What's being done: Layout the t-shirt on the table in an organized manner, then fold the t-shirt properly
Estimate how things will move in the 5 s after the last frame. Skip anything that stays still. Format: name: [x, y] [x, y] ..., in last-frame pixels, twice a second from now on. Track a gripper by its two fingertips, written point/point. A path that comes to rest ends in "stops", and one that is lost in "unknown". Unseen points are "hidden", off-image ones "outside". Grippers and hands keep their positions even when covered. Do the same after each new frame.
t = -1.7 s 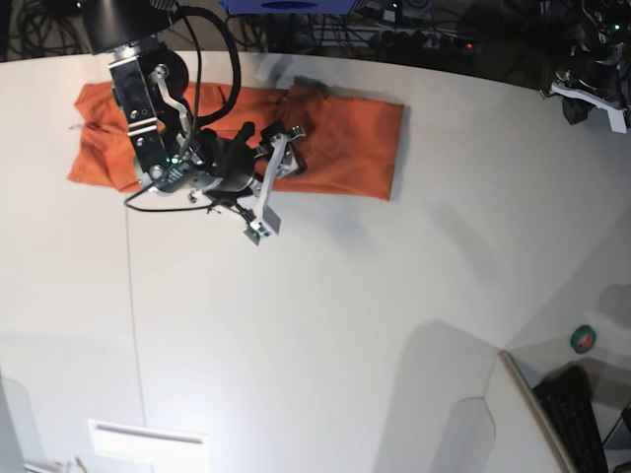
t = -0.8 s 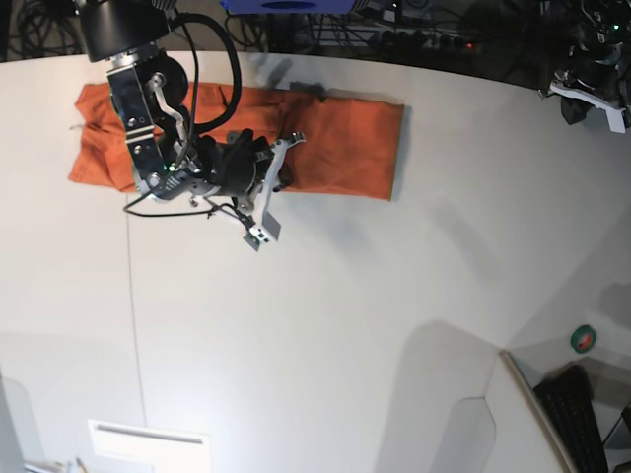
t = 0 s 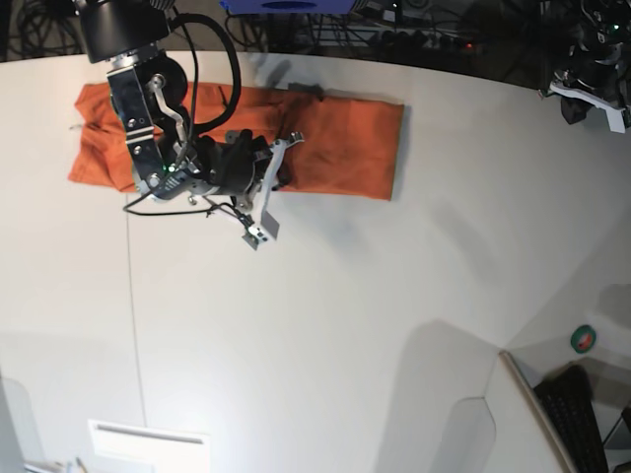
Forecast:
orange t-shirt: [238, 140] [238, 140] [238, 140] [238, 140] [238, 140] [238, 140] [239, 144] [230, 150] [221, 154] [240, 156] [257, 157]
robot's left gripper: [570, 120]/[570, 120] [534, 129]/[534, 129] [467, 168]/[467, 168] [433, 159]/[433, 159] [430, 159]/[430, 159] [399, 155]/[399, 155] [395, 150]/[394, 150] [395, 151]/[395, 151] [360, 174]/[360, 173] [360, 173]/[359, 173] [356, 171]/[356, 170]
robot's right gripper: [286, 185]/[284, 186] [187, 235]/[163, 237] [61, 177]/[33, 154] [89, 154]/[69, 131] [108, 151]/[86, 132] [112, 152]/[100, 139] [124, 165]/[121, 164] [93, 179]/[91, 177] [101, 196]/[98, 194] [139, 190]/[135, 189] [217, 177]/[213, 177]

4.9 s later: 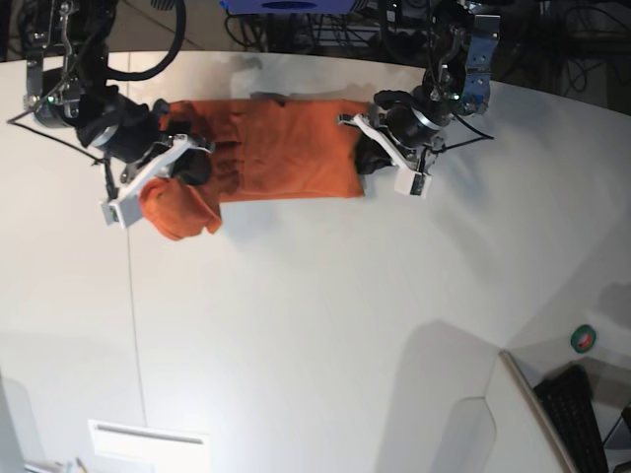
orange t-shirt: [255, 158] [261, 156] [267, 154] [272, 152] [269, 148] stops
robot's left gripper: [355, 171]/[355, 171] [355, 169]/[355, 169] [344, 167]/[344, 167] [369, 186]/[369, 186] [475, 140]/[475, 140] [487, 139]/[487, 139] [488, 139]/[488, 139] [490, 141]/[490, 141] [531, 132]/[531, 132] stops
robot's right gripper: [199, 184]/[195, 184] [273, 174]/[269, 174] [307, 158]/[302, 159] [301, 167]/[296, 169] [298, 152]/[293, 153] [300, 153]/[295, 154] [331, 136]/[294, 148] [391, 115]/[359, 142] [280, 170]/[280, 170] [249, 184]/[249, 184] [339, 159]/[339, 159]

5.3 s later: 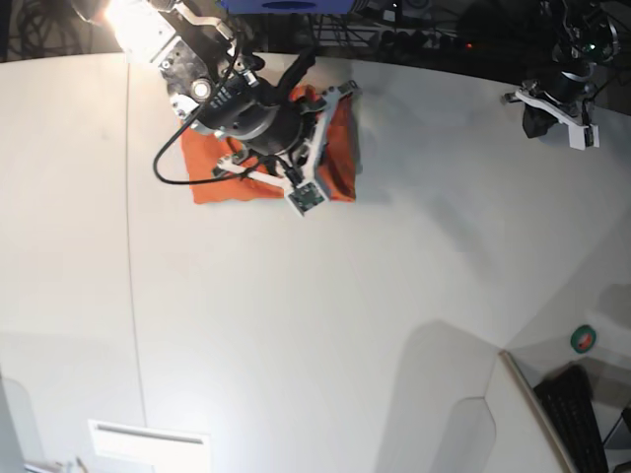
orange t-shirt: [268, 146] [269, 143] [269, 141] [269, 140] [270, 140] [270, 140] [270, 141] [282, 146] [285, 143] [267, 147] [258, 144]
robot's left gripper: [530, 134]/[530, 134] [530, 137]/[530, 137] [530, 137]/[530, 137] [530, 138]/[529, 138] [451, 152]/[451, 152] [392, 161]/[358, 150] [370, 156]/[338, 154] [334, 159]/[331, 158] [303, 209]/[302, 205] [246, 210]/[247, 206] [230, 204]/[230, 200]
robot's right gripper: [323, 169]/[323, 169] [335, 134]/[335, 134] [329, 163]/[328, 163] [329, 180]/[329, 180] [281, 214]/[281, 214] [204, 212]/[204, 212] [193, 214]/[193, 214] [123, 235]/[123, 235] [81, 201]/[81, 201] [81, 176]/[80, 176] [80, 178]/[80, 178]

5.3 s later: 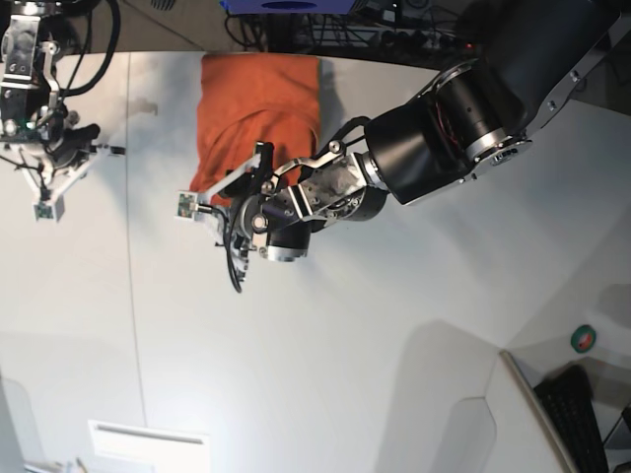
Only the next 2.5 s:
robot's left gripper: [228, 215]/[231, 196] [253, 300]/[244, 266] [281, 139]/[280, 139] [275, 165]/[275, 165] [371, 55]/[371, 54] outside
robot's right gripper: [81, 178]/[81, 178] [126, 168]/[126, 168] [219, 129]/[218, 129] [205, 145]/[205, 145] [84, 29]/[84, 29] outside

